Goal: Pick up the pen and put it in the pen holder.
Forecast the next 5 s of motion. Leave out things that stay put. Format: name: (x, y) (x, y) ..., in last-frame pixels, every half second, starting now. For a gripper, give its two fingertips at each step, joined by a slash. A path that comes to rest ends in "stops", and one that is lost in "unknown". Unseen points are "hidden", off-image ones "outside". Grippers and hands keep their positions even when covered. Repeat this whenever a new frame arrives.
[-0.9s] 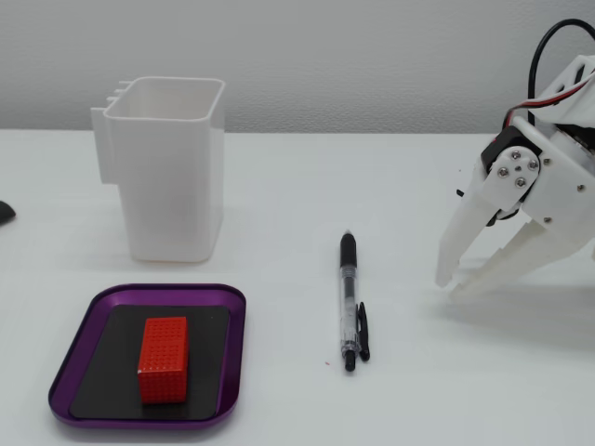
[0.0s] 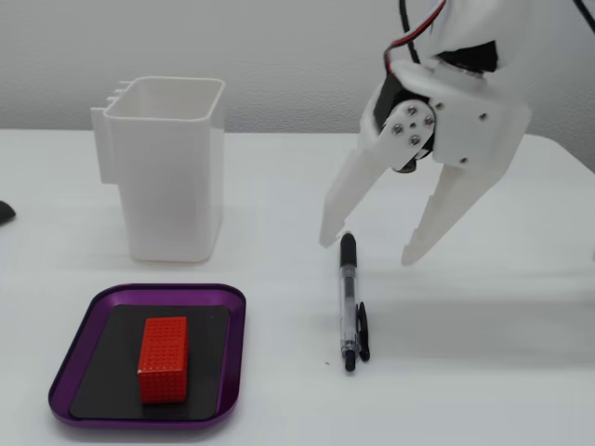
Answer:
black and clear pen: (350, 301) (346, 301) (343, 301) (358, 300) (373, 299) hidden hidden (104, 0) (106, 57) (146, 132) (156, 165)
white robot gripper: (324, 244)/(405, 263) (282, 305)/(367, 312) (280, 301)/(362, 310) (316, 299)/(374, 304) (352, 298)/(386, 299) outside outside outside (106, 57)/(109, 76) (124, 67)/(132, 91) outside

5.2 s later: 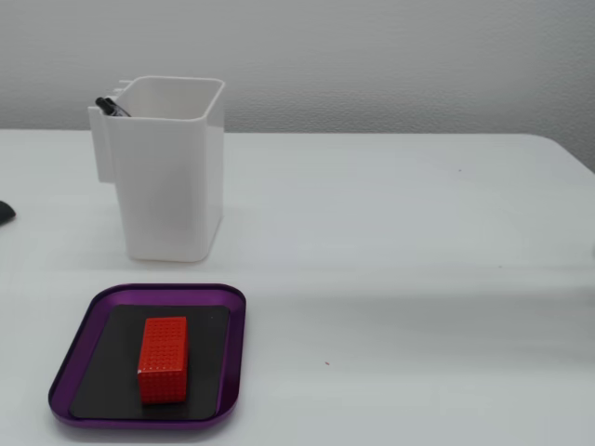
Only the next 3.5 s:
white robot gripper: outside (380, 142)/(448, 163) (403, 243)/(459, 272) (421, 272)/(468, 303) (456, 292)/(468, 305) stops

